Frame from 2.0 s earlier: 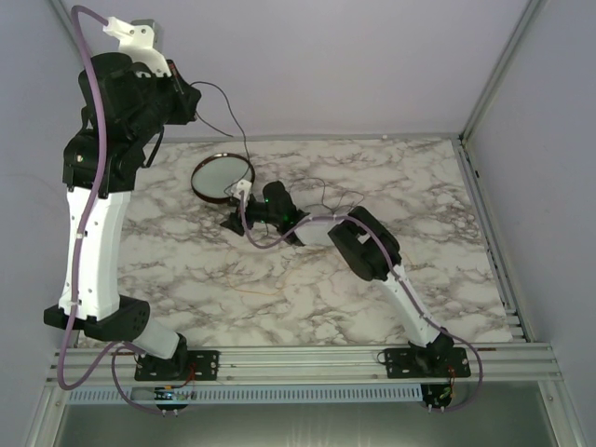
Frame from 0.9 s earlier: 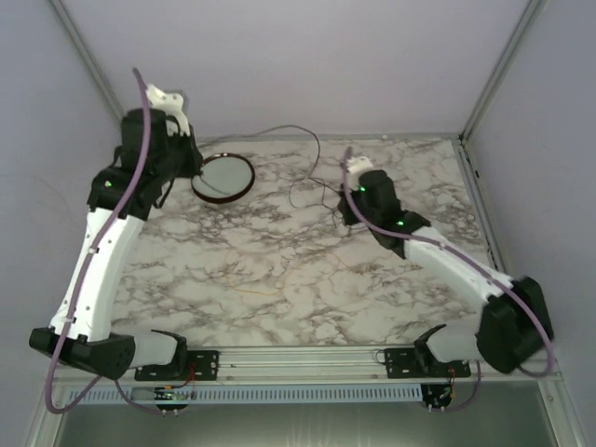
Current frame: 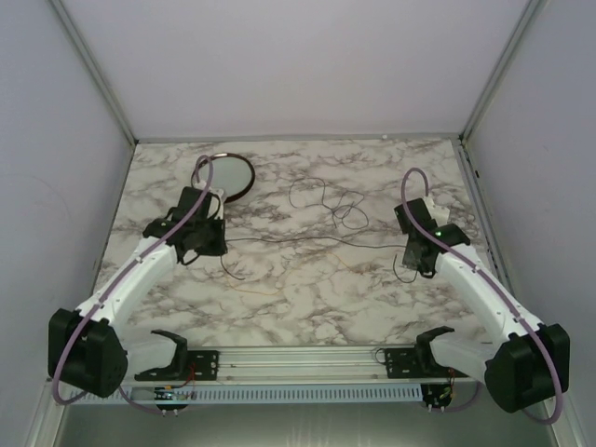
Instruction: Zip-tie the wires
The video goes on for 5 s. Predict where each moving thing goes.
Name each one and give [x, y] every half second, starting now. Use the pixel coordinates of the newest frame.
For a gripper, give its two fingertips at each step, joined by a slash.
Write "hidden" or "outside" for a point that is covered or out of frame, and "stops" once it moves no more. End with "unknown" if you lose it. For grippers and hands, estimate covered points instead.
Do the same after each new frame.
black wire: [315, 249] [320, 257] [324, 263] [328, 267] stops
purple wire: [330, 202] [330, 202] [330, 202] [330, 202] [330, 202] [330, 202] [330, 202] [330, 202] [332, 202] [345, 169] [358, 142]
robot's left gripper: [225, 250]/[226, 250] [233, 264]/[233, 264] [239, 268]/[240, 268] [240, 269]/[243, 269] [232, 255]/[248, 259] [229, 209]/[260, 214] [229, 192]/[261, 198] [230, 193]/[261, 199] [230, 193]/[262, 201] [239, 147]/[271, 163] [270, 146]/[297, 161]
robot's right gripper: [419, 266]/[420, 266] [426, 266]/[426, 267] [414, 279]/[420, 280] [404, 261]/[424, 266] [395, 224]/[416, 229] [363, 194]/[382, 198] [349, 207]/[365, 210] [353, 198]/[361, 199] [358, 196]/[359, 197] [357, 119]/[358, 119] [371, 84]/[372, 84]

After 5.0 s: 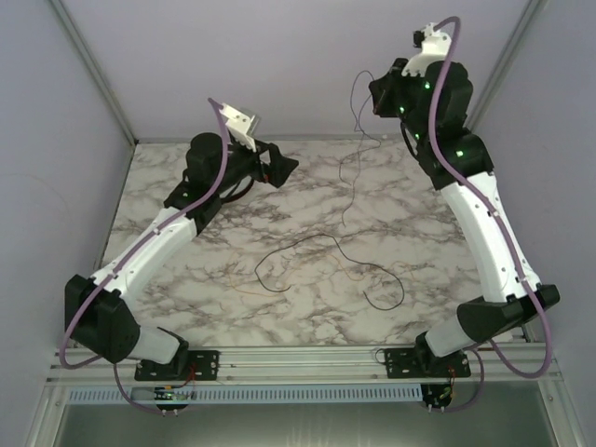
purple wire: [359, 142] [359, 142] [354, 144] [353, 146] [359, 150] [321, 161] [306, 199] [304, 202] [304, 203] [304, 203] [298, 196]
robot's left gripper: [271, 146]/[298, 161] [311, 147]/[331, 169] [323, 151]/[347, 168] [339, 156]/[349, 164] [337, 167]/[338, 167] [256, 101]/[257, 101] [228, 140]/[228, 140] [226, 145]/[227, 145] [227, 149]/[227, 149] [227, 149]/[228, 149] [212, 147]/[212, 147]
robot's right gripper: [371, 84]/[372, 84] [376, 81]/[376, 81] [377, 89]/[377, 89] [377, 92]/[377, 92] [385, 101]/[386, 102] [370, 140]/[380, 143] [364, 153]/[387, 158] [353, 197]/[371, 200] [342, 201]/[354, 203] [343, 207]/[350, 207] [356, 191]/[357, 191]

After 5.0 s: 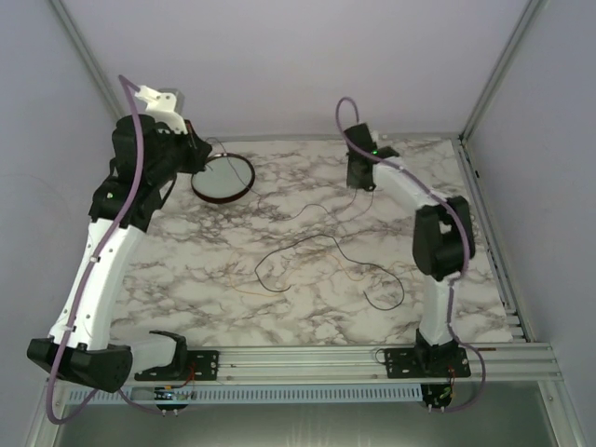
purple wire: [298, 196] [310, 197] [323, 227] [346, 253] [343, 262] [342, 272] stops
white wire: [321, 197] [321, 197] [321, 197] [321, 197] [321, 197] [321, 197] [321, 197] [321, 197] [321, 197] [322, 196] [323, 185]
robot's left gripper: [211, 146]/[211, 146] [189, 145]/[190, 145] [188, 204]/[188, 204] [201, 237]/[202, 237] [207, 258]/[208, 257] [190, 264]/[213, 250] [196, 219]/[223, 212] [196, 184]/[222, 175] [196, 184]/[223, 174] [197, 184]/[224, 175] [200, 172]/[227, 167]
robot's right gripper: [358, 186]/[358, 186] [407, 165]/[407, 165] [452, 213]/[453, 213] [481, 231]/[481, 231] [467, 247]/[468, 248] [466, 240]/[476, 244] [403, 187]/[418, 192] [326, 166]/[339, 167] [301, 187]/[313, 187] [308, 195]/[312, 195] [318, 187]/[319, 187]

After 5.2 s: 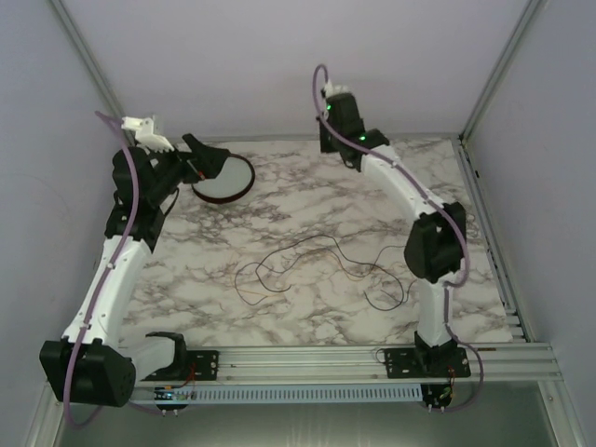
white wire: [324, 180] [330, 155] [342, 144] [344, 145] [337, 149] [346, 156] [357, 163] [363, 213] [350, 235] [323, 247] [308, 257]
robot's left gripper: [201, 154]/[227, 150] [211, 145]/[234, 144] [245, 163]/[266, 169] [277, 184]/[299, 195] [307, 188]/[328, 201] [328, 184]/[329, 184] [280, 175]/[280, 175] [301, 204]/[302, 204] [275, 223]/[276, 223] [240, 242]/[241, 242] [224, 262]/[224, 262]
robot's right gripper: [325, 142]/[325, 142] [342, 84]/[343, 84] [363, 77]/[363, 77] [359, 86]/[359, 86] [359, 92]/[359, 92] [368, 94]/[369, 93] [411, 131]/[411, 131] [455, 204]/[456, 204] [429, 234]/[430, 234] [386, 237]/[387, 237] [368, 243]/[370, 242]

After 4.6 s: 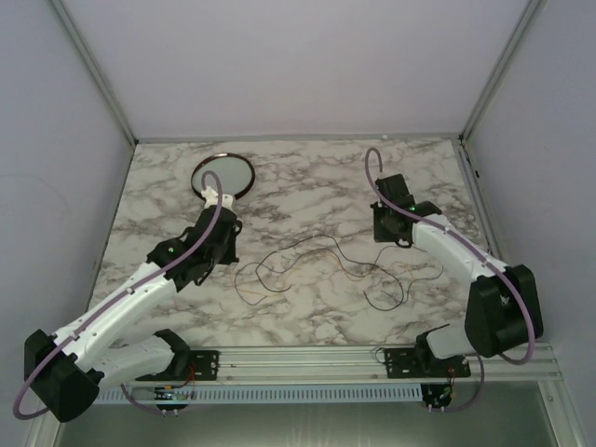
white wire: [317, 250] [305, 259] [307, 264] stops
white zip tie: [405, 212] [405, 212] [405, 212] [405, 212] [405, 212] [405, 212] [406, 212] [398, 205] [387, 188] [362, 183] [332, 196]
robot's left gripper: [232, 248]/[233, 248] [224, 268]/[224, 268] [217, 283]/[231, 282] [205, 245]/[237, 240] [210, 214]/[242, 213] [212, 214]/[245, 214] [219, 212]/[251, 213] [230, 194]/[260, 200] [240, 164]/[269, 173] [258, 166]/[280, 182] [305, 180]/[326, 201]
robot's right gripper: [378, 238]/[380, 238] [366, 244]/[371, 243] [378, 228]/[398, 228] [406, 220]/[426, 225] [404, 213]/[416, 216] [403, 205]/[410, 206] [406, 204]/[407, 204] [408, 183]/[409, 183] [398, 136]/[399, 137] [378, 130]/[379, 130] [340, 152]/[341, 152]

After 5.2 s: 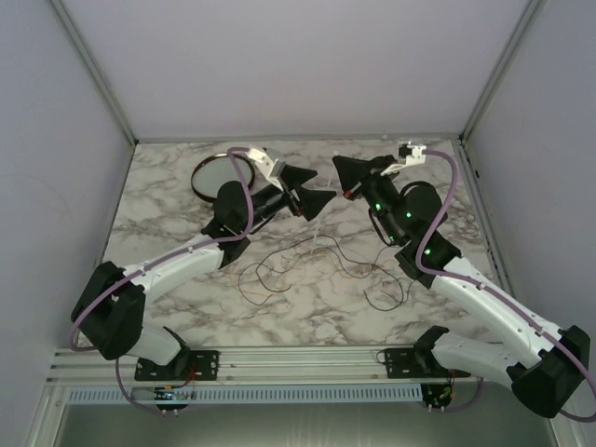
white zip tie: [323, 203] [325, 200] [324, 193] [325, 199] [325, 206] [327, 203] [326, 200] [333, 201] [345, 201] [325, 207] [319, 209]
robot's left gripper: [318, 173]/[336, 191] [336, 176]/[336, 177] [338, 175]/[339, 175] [341, 183]/[341, 183] [342, 188]/[342, 189] [341, 187]/[342, 190] [312, 175]/[324, 201] [288, 175]/[306, 199] [294, 163]/[308, 184] [309, 156]/[311, 179] [319, 162]/[320, 180]
robot's right gripper: [335, 157]/[335, 157] [334, 161]/[338, 161] [375, 162]/[390, 157] [329, 181]/[336, 171] [327, 178]/[329, 173] [325, 174]/[325, 174] [321, 164]/[322, 164] [316, 174]/[317, 174] [339, 171]/[339, 170] [321, 178]/[321, 177] [313, 180]/[313, 179]

